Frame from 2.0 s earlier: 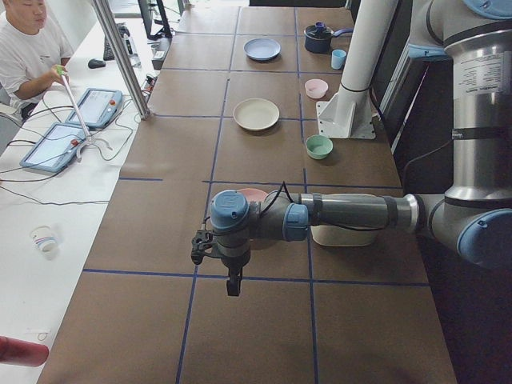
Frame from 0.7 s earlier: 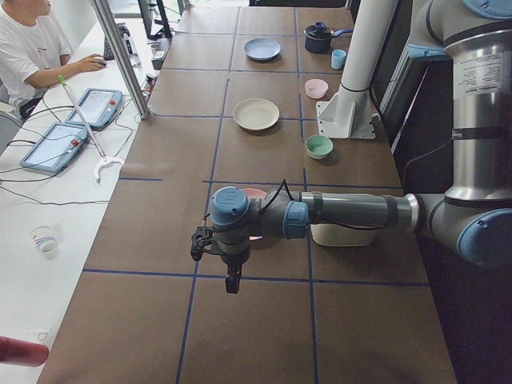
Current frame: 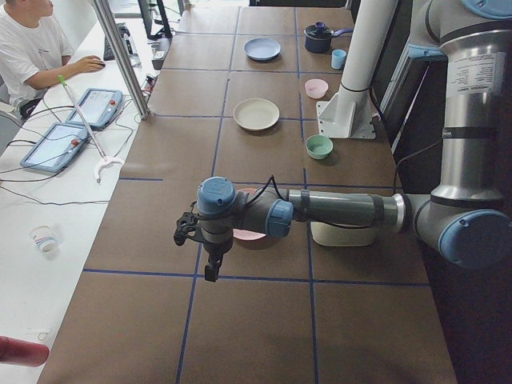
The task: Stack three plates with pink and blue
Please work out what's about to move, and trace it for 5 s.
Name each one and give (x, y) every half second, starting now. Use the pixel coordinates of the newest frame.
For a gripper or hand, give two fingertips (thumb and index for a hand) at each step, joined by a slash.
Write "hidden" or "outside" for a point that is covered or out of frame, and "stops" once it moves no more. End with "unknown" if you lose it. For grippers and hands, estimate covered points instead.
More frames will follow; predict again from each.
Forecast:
pink plate: (250, 214) (250, 214) (250, 214) (246, 202) (239, 176) (232, 150) (241, 135) (252, 121) (258, 113) stops
robot's left gripper: (214, 275)/(223, 248) (230, 254)/(236, 230) (240, 249)/(243, 228) (245, 243)/(246, 233) (251, 226)/(251, 225) (232, 181)/(232, 180) (227, 141)/(227, 139) (248, 127)/(248, 126) (261, 125)/(261, 124) (256, 130)/(255, 116) (231, 153)/(236, 136)

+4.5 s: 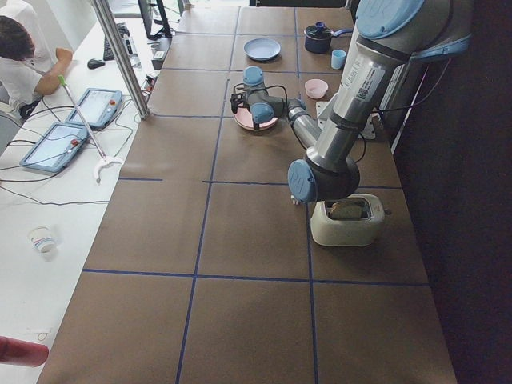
blue plate: (262, 49) (262, 49) (262, 49) (262, 49) (262, 49) (261, 49) (260, 50) (260, 50) (258, 49) (255, 50) (248, 68)
person's hand: outside outside outside (23, 26)/(18, 15) (30, 27)/(27, 17) (33, 27)/(30, 16) (29, 26)/(26, 14) (26, 24)/(22, 12) (21, 23)/(17, 10) (15, 22)/(10, 10) (16, 22)/(12, 10)
robot's left gripper: (254, 130)/(254, 116) (229, 156)/(235, 139) (212, 222)/(222, 200) (228, 263)/(238, 238) (234, 267)/(242, 240) (234, 267)/(242, 240) (233, 267)/(242, 240) (233, 267)/(241, 240) (233, 267)/(242, 240) (233, 267)/(242, 240) (237, 272)/(244, 245)
robot's right gripper: (258, 9)/(256, 3) (258, 10)/(256, 5) (257, 14)/(256, 9) (261, 22)/(261, 17) (263, 34)/(264, 30) (263, 40)/(263, 37) (259, 43)/(259, 40) (259, 43)/(259, 43) (259, 43)/(259, 43) (254, 40)/(254, 40) (244, 51)/(244, 51)

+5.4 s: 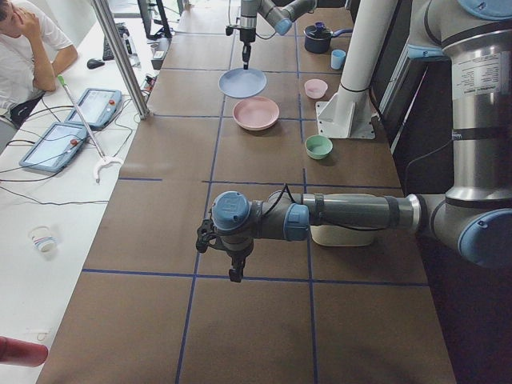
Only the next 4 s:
blue plate: (242, 82) (248, 95) (254, 108) stops
robot's left gripper: (241, 275)/(247, 247) (241, 276)/(247, 247) (241, 275)/(247, 247) (241, 278)/(247, 250) (243, 290)/(249, 262) (245, 280)/(249, 251) (256, 278)/(259, 250) stops
robot's right gripper: (247, 69)/(247, 69) (257, 89)/(257, 88) (259, 92)/(260, 88) (247, 79)/(249, 72) (235, 47)/(233, 39) (251, 17)/(247, 11) (261, 6)/outside stops

